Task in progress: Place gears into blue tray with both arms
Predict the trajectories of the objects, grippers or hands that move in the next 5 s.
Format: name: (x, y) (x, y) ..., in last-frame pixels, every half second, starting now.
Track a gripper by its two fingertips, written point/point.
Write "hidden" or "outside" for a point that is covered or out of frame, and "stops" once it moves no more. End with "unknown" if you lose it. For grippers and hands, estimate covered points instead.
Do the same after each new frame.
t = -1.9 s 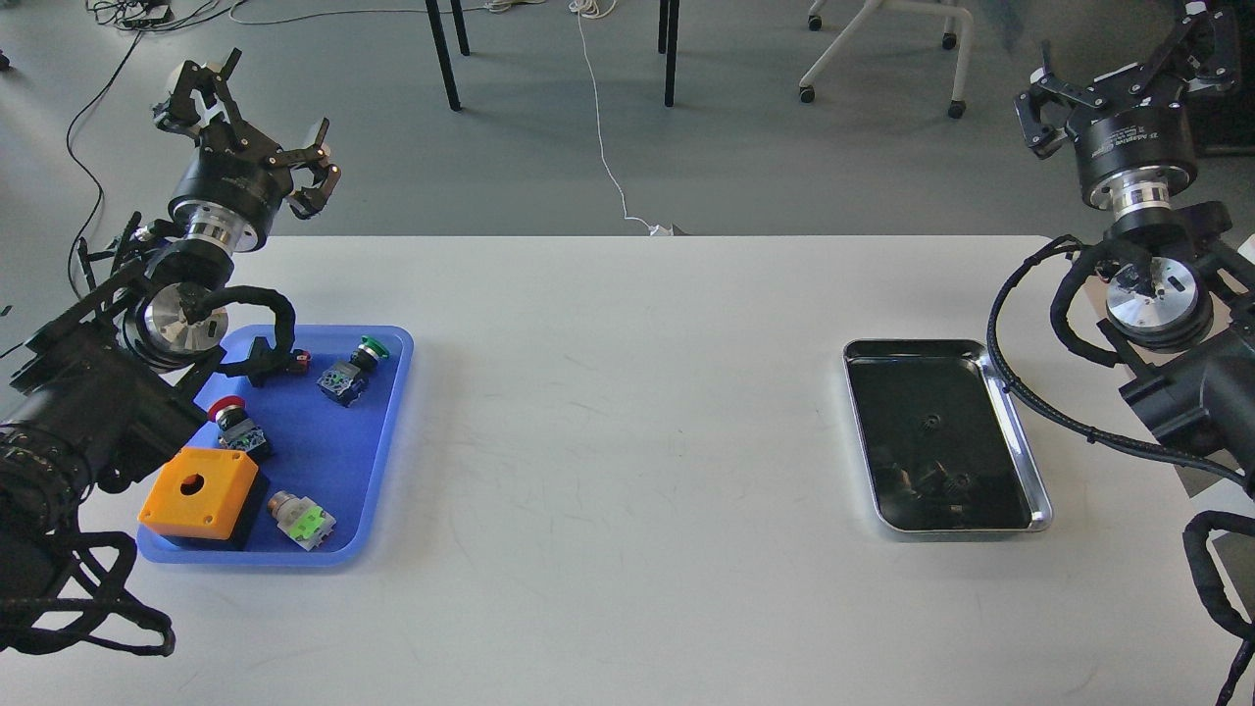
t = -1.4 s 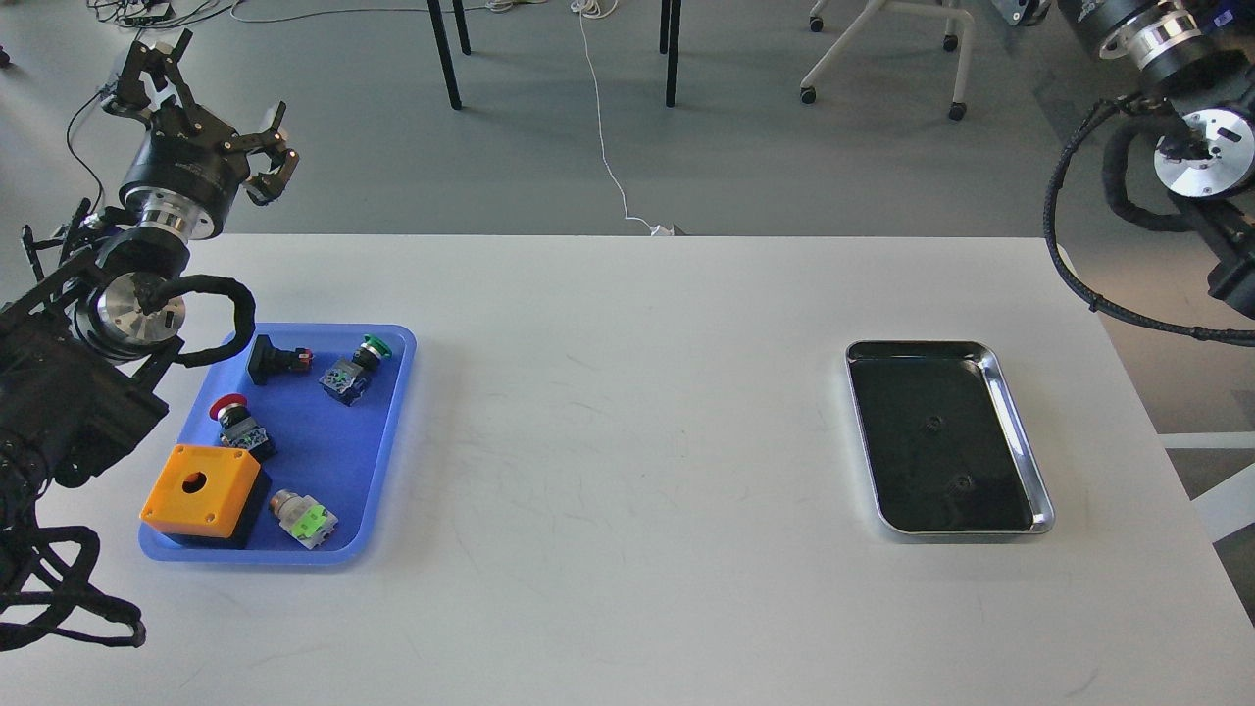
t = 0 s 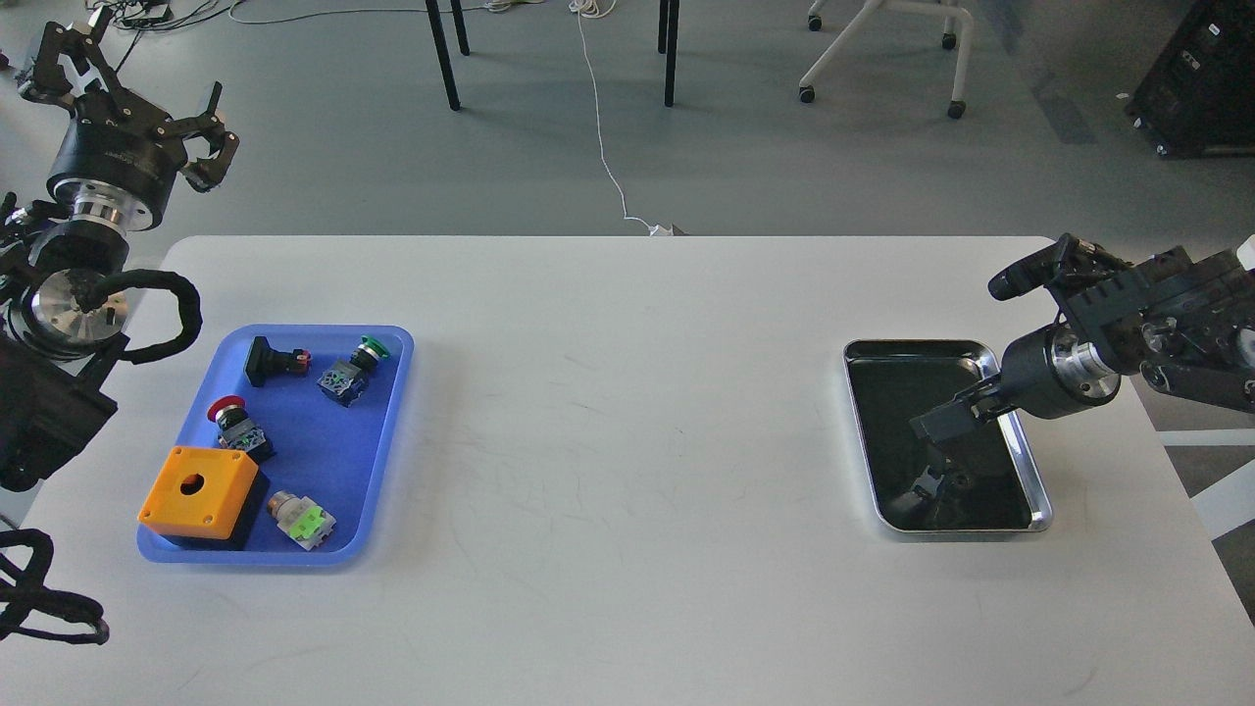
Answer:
small black gear: hidden hidden (933, 422) (931, 422) (928, 423) (896, 383) (764, 337) (648, 410) (613, 430) stops
robot's left gripper: (100, 15)/(204, 78) (129, 31)/(227, 93) (120, 38)/(218, 100) (117, 37)/(216, 99) (117, 37)/(216, 98) (116, 37)/(215, 97) (111, 34)/(212, 95) (86, 27)/(189, 91) (88, 24)/(190, 89) (86, 20)/(188, 85) outside/(207, 1)
robot's right gripper: (920, 426)/(975, 397) (902, 416)/(944, 394) (908, 423)/(943, 404) (915, 432)/(943, 416) (920, 425)/(938, 415) (901, 392)/(911, 387) (734, 333)/(743, 327) (601, 435)/(610, 429) (608, 430)/(632, 420) (556, 369)/(610, 353) (743, 32)/(765, 90)

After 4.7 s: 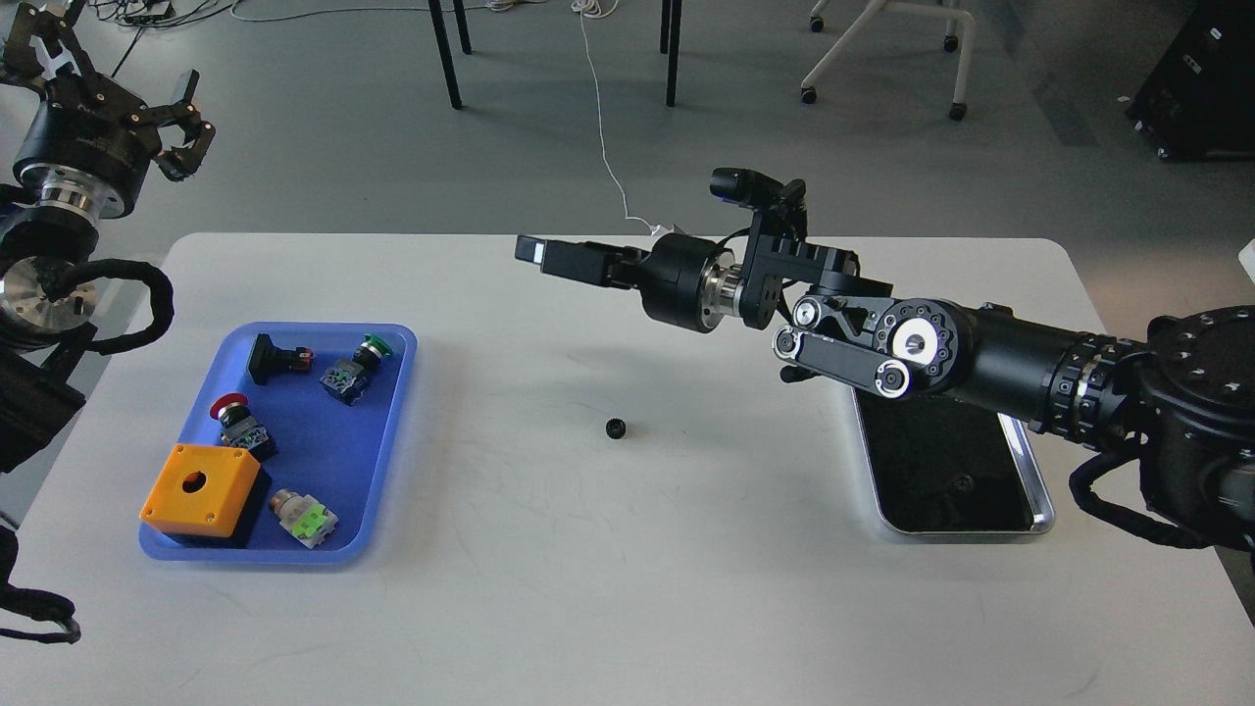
small black gear: (612, 428) (612, 428) (612, 428) (612, 428) (612, 428) (612, 428) (605, 407) (587, 364) (319, 379) (306, 441) hidden
robot's left gripper: outside/(182, 66) outside (626, 151)/(573, 153) (732, 370)/(695, 325) (673, 437)/(653, 405) (643, 436)/(622, 409) (629, 437)/(619, 423) (604, 368)/(597, 360) (330, 368)/(321, 362) (317, 443)/(305, 435) (331, 466)/(289, 440)
robot's right gripper: (527, 238)/(581, 247) outside/(914, 49) (1189, 6)/(1088, 86) outside/(1156, 175) outside/(1152, 196) outside/(1139, 196) outside/(1140, 194) outside/(1149, 189) stops

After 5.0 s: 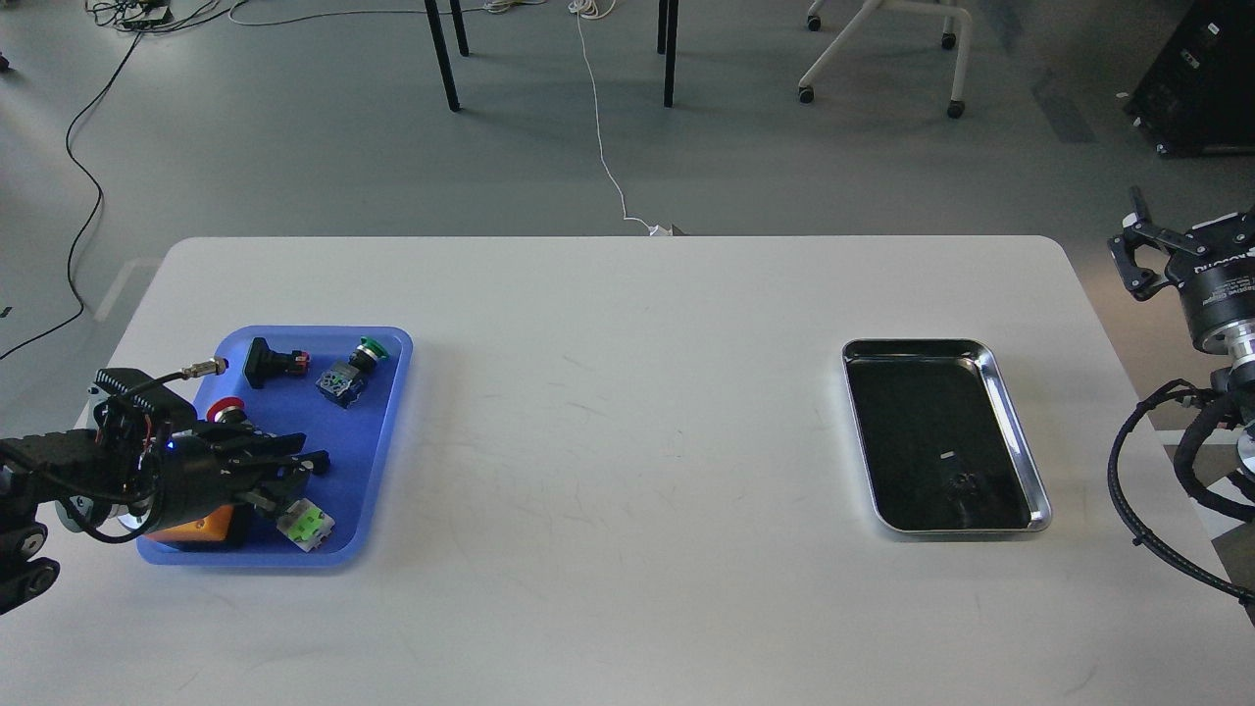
small black gear: (961, 481) (961, 481) (961, 481) (961, 481) (961, 481) hidden (961, 481) hidden (955, 488) (955, 488) (871, 415)
robot's left gripper: (331, 467)/(291, 441) (326, 236)/(268, 238) outside/(219, 38) outside/(206, 35) outside/(267, 38) outside/(260, 44) outside/(259, 48) outside/(255, 44) outside/(247, 46) outside/(236, 43) outside/(232, 41)
robot's right gripper: outside/(1146, 185) outside/(1195, 110) outside (824, 164)/(877, 183) (908, 431)/(954, 384) (944, 496)/(980, 460) (968, 504)/(991, 481) (942, 495)/(963, 472) (947, 496)/(963, 478) (949, 493)/(958, 483) (895, 412)/(904, 402)

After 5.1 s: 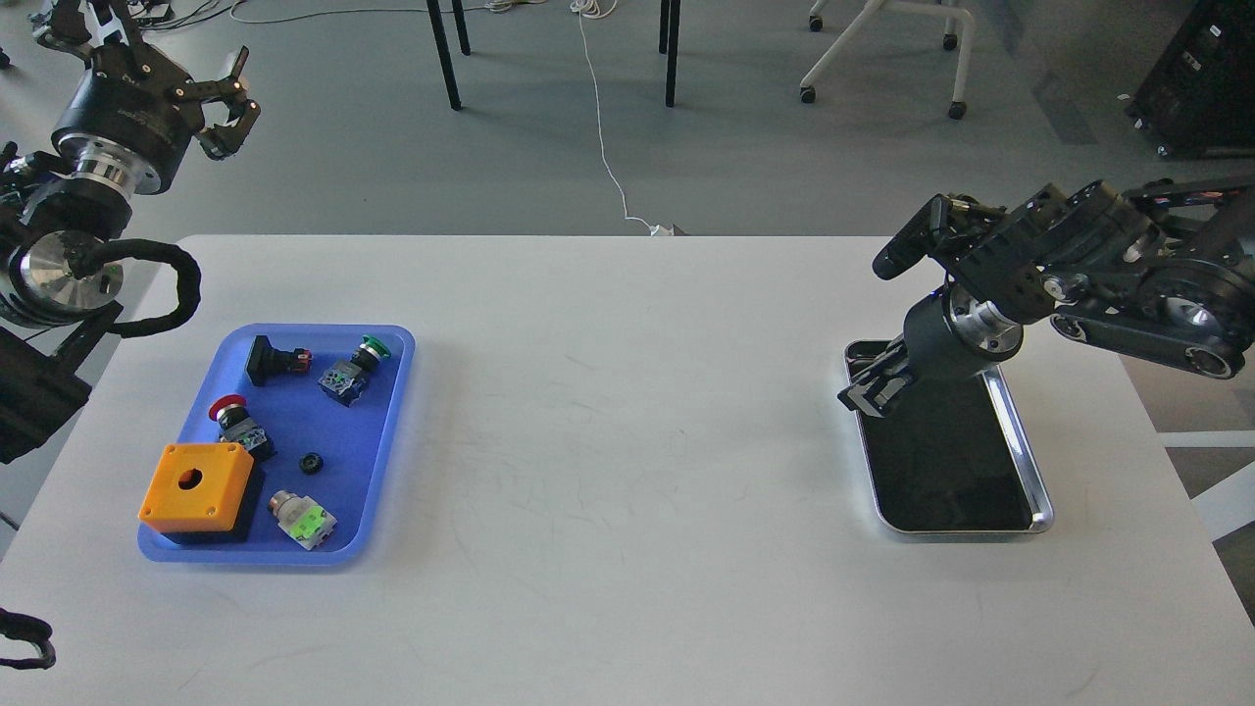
small black gear: (853, 400) (634, 433) (594, 465) hidden (592, 464) (589, 471) (586, 478) (584, 479) hidden (584, 479) (579, 475)
robot's left gripper: outside/(233, 42) outside/(216, 38) outside/(212, 40) outside/(218, 44) outside/(213, 38) outside/(322, 34) (610, 219)/(563, 231) (592, 434)/(556, 393) (622, 473)/(595, 436) (606, 493)/(580, 455) (603, 494)/(590, 474)
robot's right gripper: (860, 402)/(869, 392) (636, 431)/(645, 420) (593, 471)/(603, 460) (593, 467)/(623, 438) (522, 359)/(575, 336) (790, 87)/(812, 142) (1036, 68)/(986, 148) (1109, 161)/(1037, 230) (1122, 170)/(1048, 237) stops

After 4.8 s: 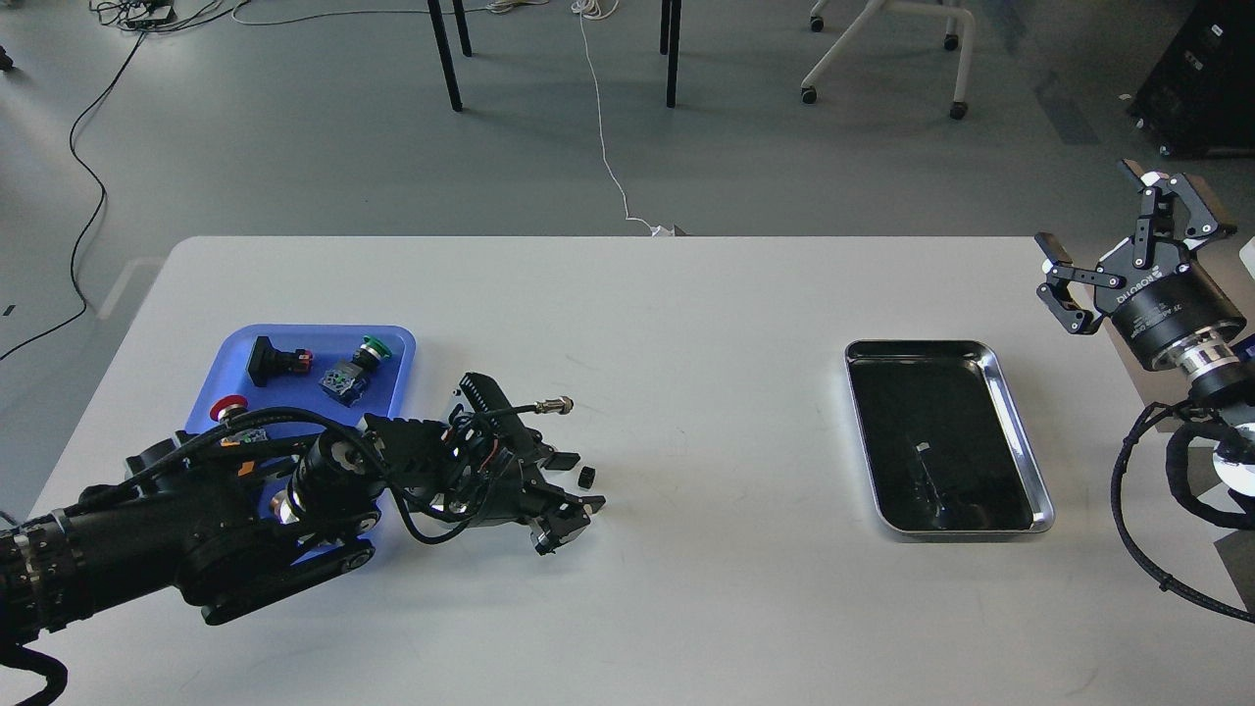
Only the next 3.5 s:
small black gear: (584, 479) (573, 472) (525, 444) (393, 400) (323, 413) (316, 420) stops
robot's left gripper: (602, 499)/(583, 471) (605, 489)/(596, 477) (557, 449)/(554, 445) (380, 403)/(375, 399) (335, 415)/(315, 402) (349, 358)/(296, 338) (250, 7)/(257, 88) outside/(264, 19)
robot's right gripper: (1125, 162)/(1048, 229) (1125, 162)/(1048, 229) (1132, 160)/(1054, 227) (1142, 155)/(1062, 222) (1150, 152)/(1069, 220) (1151, 156)/(1071, 223) (1239, 82)/(1133, 151) (1226, 10)/(1113, 76)

